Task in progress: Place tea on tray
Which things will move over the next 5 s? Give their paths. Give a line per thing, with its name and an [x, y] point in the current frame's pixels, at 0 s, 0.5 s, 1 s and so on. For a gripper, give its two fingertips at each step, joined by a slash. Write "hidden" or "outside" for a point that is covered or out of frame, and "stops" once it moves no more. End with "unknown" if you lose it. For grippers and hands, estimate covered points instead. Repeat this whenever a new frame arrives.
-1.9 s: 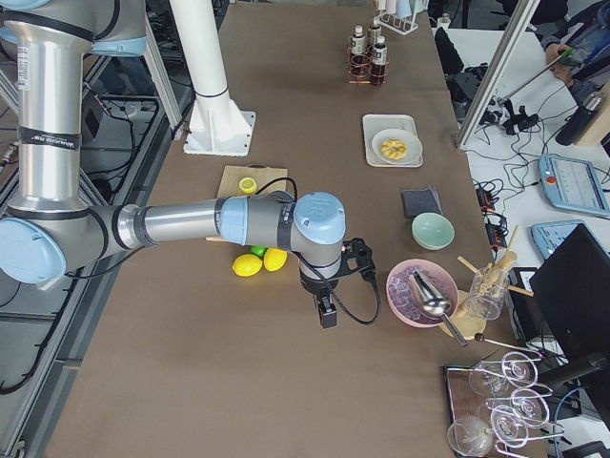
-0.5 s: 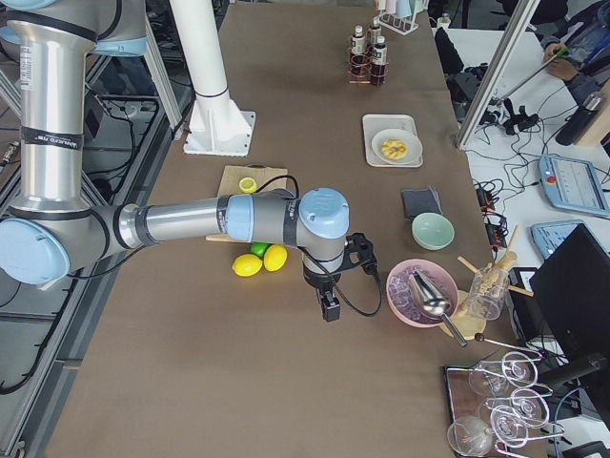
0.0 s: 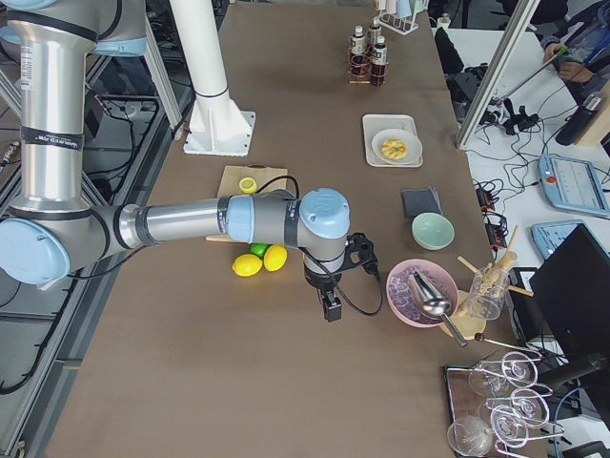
robot's left gripper: outside outside outside outside outside outside outside/[348, 3] [354, 12]/[353, 21] [359, 23]/[358, 32] [360, 25]/[359, 35] [359, 28]/[358, 36]
robot's right gripper: [316, 283]/[329, 316] [316, 283]/[329, 316] [316, 283]/[329, 316] [315, 284]/[328, 317] [315, 285]/[327, 318] [313, 285]/[325, 319] [311, 285]/[323, 319] [309, 285]/[320, 319] stops

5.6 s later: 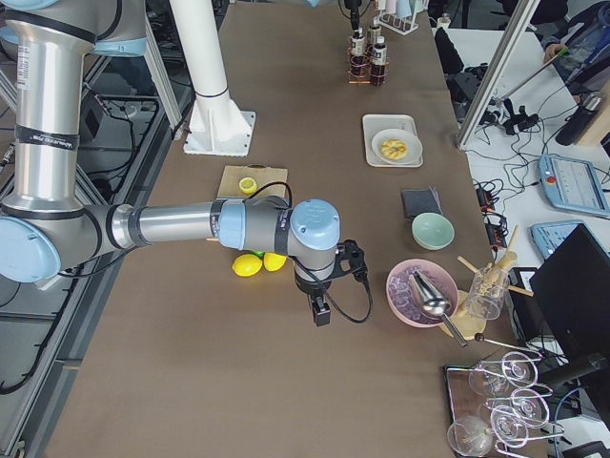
dark tea bottle with white cap: [357, 52] [359, 40] [357, 32] [350, 30] [342, 28] [336, 67] [330, 104] [328, 116] stops
robot's left gripper: [357, 34]/[357, 38] [359, 29]/[358, 33] [359, 4]/[358, 7] outside [341, 17]/[341, 21] [334, 58]/[334, 63] [331, 91]/[331, 96] [330, 96]/[330, 101] stops
robot's right gripper: [307, 285]/[318, 319] [308, 283]/[319, 317] [309, 281]/[320, 315] [310, 281]/[321, 315] [309, 283]/[320, 316] [309, 283]/[320, 316] [308, 283]/[320, 316] [309, 281]/[320, 315] [309, 281]/[321, 314] [309, 279]/[321, 312] [312, 274]/[324, 307]

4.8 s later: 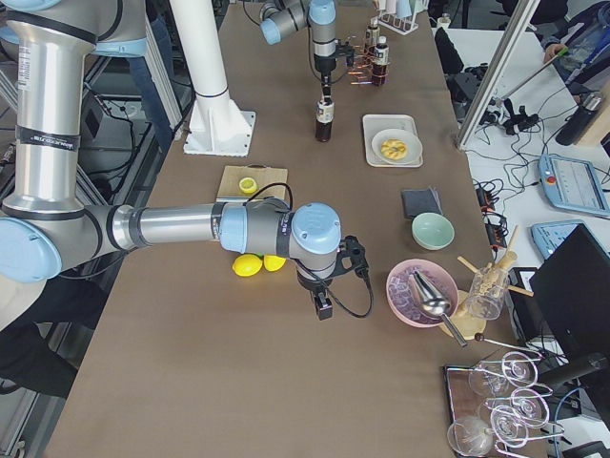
robot's left gripper: [326, 97]/[326, 103] [330, 80]/[330, 91] [347, 43]/[345, 55] [355, 15]/[351, 26] [358, 6]/[353, 17] [358, 3]/[353, 15] stops
robot's right gripper: [310, 276]/[321, 310] [321, 257]/[333, 288] [334, 187]/[341, 215] [331, 116]/[330, 139] [332, 84]/[329, 104] [327, 78]/[324, 95] [325, 84]/[322, 99] [324, 92]/[321, 106] [324, 95]/[323, 108] [323, 99]/[323, 105] [330, 93]/[329, 98]

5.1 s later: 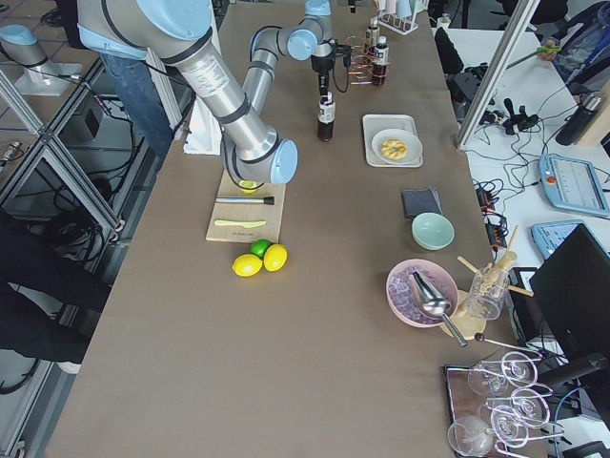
dark tea bottle with white cap: [326, 117] [351, 112] [376, 107] [393, 104] [393, 105] [393, 106] hidden hidden hidden [393, 106] [393, 106]
robot's left gripper: outside/[353, 9] outside outside outside outside outside outside outside stops
robot's right gripper: [332, 90]/[332, 96] [357, 77]/[357, 83] [384, 77]/[383, 82] [394, 85]/[394, 90] [395, 81]/[394, 90] [393, 78]/[392, 92] [384, 106]/[386, 124] [377, 164]/[381, 186] [358, 230]/[368, 257] [344, 270]/[354, 301] [331, 295]/[339, 329]

